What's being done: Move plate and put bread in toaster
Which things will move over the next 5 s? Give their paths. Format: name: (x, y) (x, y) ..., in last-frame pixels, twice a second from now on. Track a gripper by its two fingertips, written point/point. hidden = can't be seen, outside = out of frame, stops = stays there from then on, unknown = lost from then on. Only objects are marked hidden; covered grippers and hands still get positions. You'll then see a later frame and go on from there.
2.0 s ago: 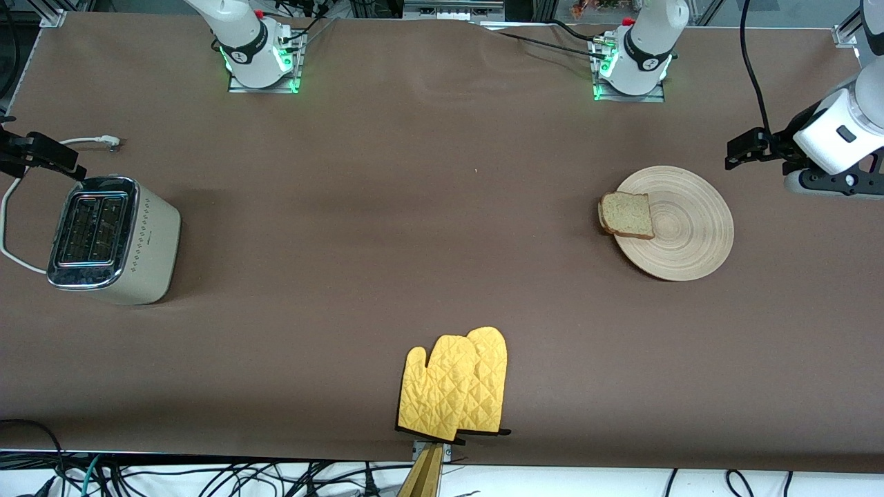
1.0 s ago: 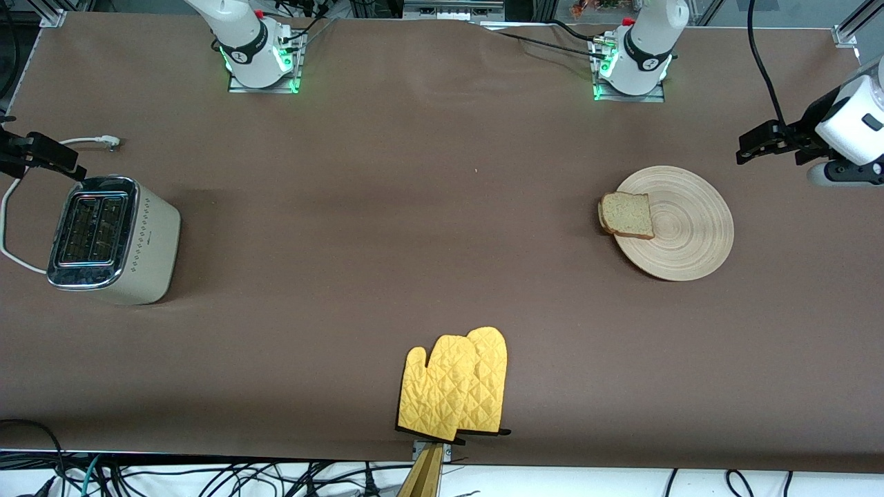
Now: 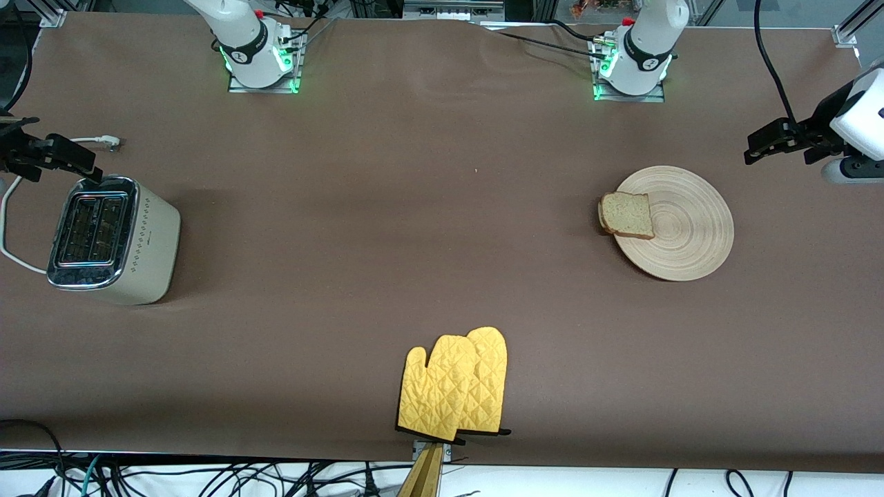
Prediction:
robot's left gripper: (748, 158)/(803, 157) (748, 159)/(804, 157) (749, 159)/(804, 158) (749, 159)/(804, 158) (749, 159)/(804, 158) (749, 159)/(804, 158) (749, 160)/(804, 158) (750, 161)/(805, 160) (743, 170)/(796, 168) (753, 194)/(803, 190) (780, 216)/(815, 215)
robot's right gripper: (41, 176)/(97, 177) (48, 179)/(103, 179) (50, 180)/(106, 180) (57, 184)/(112, 183) (58, 184)/(113, 183) (59, 185)/(114, 184) (61, 185)/(116, 184) (59, 185)/(113, 184) (75, 191)/(129, 188) (105, 201)/(159, 195) (120, 209)/(173, 202)

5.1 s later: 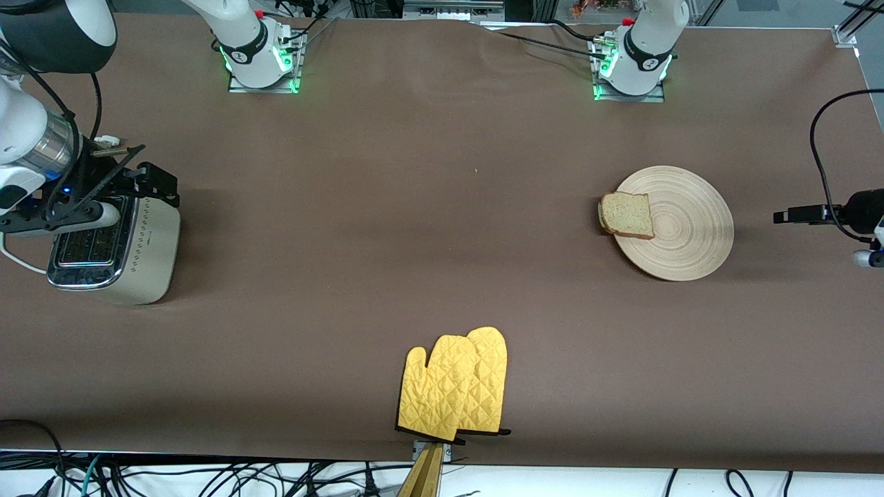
round wooden plate: (673, 224) (673, 224) (673, 224) (672, 223) (668, 222) (664, 223) (654, 229) (607, 240) (536, 239) (500, 233) (463, 228)
slice of bread: (626, 214) (626, 214) (626, 214) (625, 214) (621, 214) (615, 217) (605, 225) (557, 233) (487, 227) (452, 222) (418, 218)
robot's left gripper: (776, 218)/(808, 219) (753, 221)/(771, 226) (729, 220)/(739, 228) (714, 220)/(722, 228) (700, 221)/(704, 226) (696, 221)/(697, 223) (692, 229)/(692, 230) (652, 242)/(652, 243) (564, 244)/(565, 246) (476, 226)/(477, 227) (473, 225)/(475, 227)
robot's right gripper: (121, 209)/(174, 202) (115, 209)/(168, 203) (104, 208)/(158, 202) (93, 207)/(147, 203) (82, 207)/(136, 204) (78, 209)/(132, 207) (76, 209)/(130, 207) (70, 209)/(123, 208) (62, 210)/(114, 211) (67, 213)/(119, 215) (83, 213)/(132, 214)

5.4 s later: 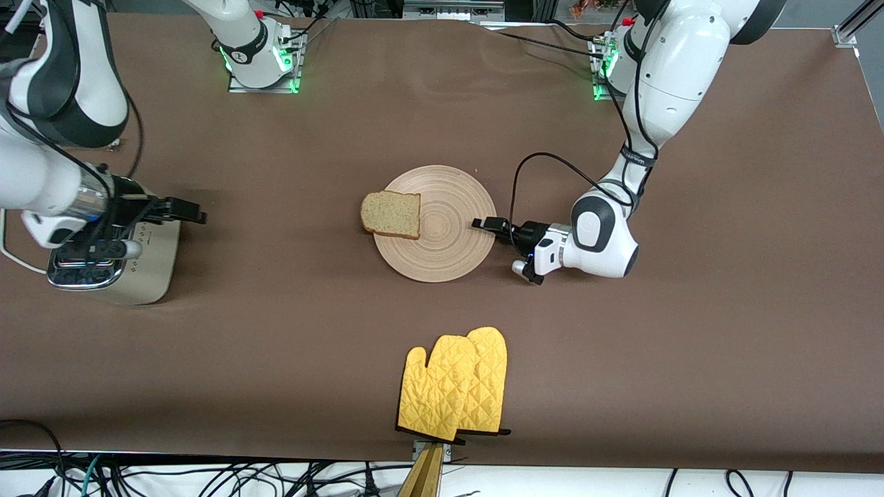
slice of bread: (391, 214) (391, 214) (391, 214) (391, 215) (389, 224) (330, 240) (193, 235) (88, 213) (64, 205) (65, 209) (69, 217)
robot's left gripper: (474, 223)/(481, 229) (523, 235)/(534, 245) (623, 233)/(644, 255) (682, 197)/(720, 221) (760, 149)/(809, 170) (743, 128)/(801, 139) (749, 129)/(807, 135) (766, 138)/(821, 141) (753, 137)/(808, 140) stops
robot's right gripper: (162, 219)/(202, 218) (273, 216)/(302, 216) (333, 208)/(361, 208) (359, 213)/(373, 212) (366, 221)/(368, 220) (312, 239)/(315, 239) (163, 231)/(166, 231) (47, 207)/(51, 208) (26, 201)/(30, 201) (30, 207)/(34, 207) (36, 219)/(40, 220)

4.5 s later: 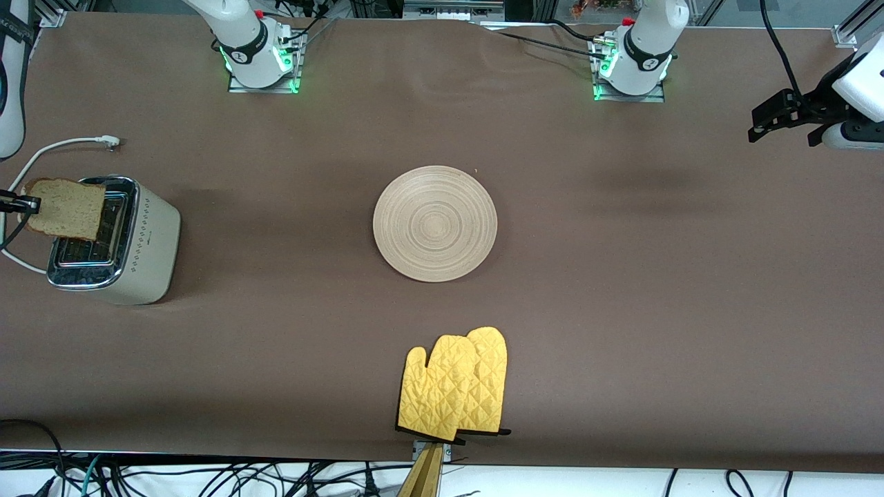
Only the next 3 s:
slice of bread: (65, 208) (69, 216) (70, 228) (83, 231) (100, 228) stops
robot's right gripper: (30, 207)/(34, 207) (35, 219)/(40, 219) (33, 236)/(38, 236) (43, 241)/(50, 242) (21, 233)/(70, 234) (44, 197)/(104, 192) (57, 192)/(112, 185)

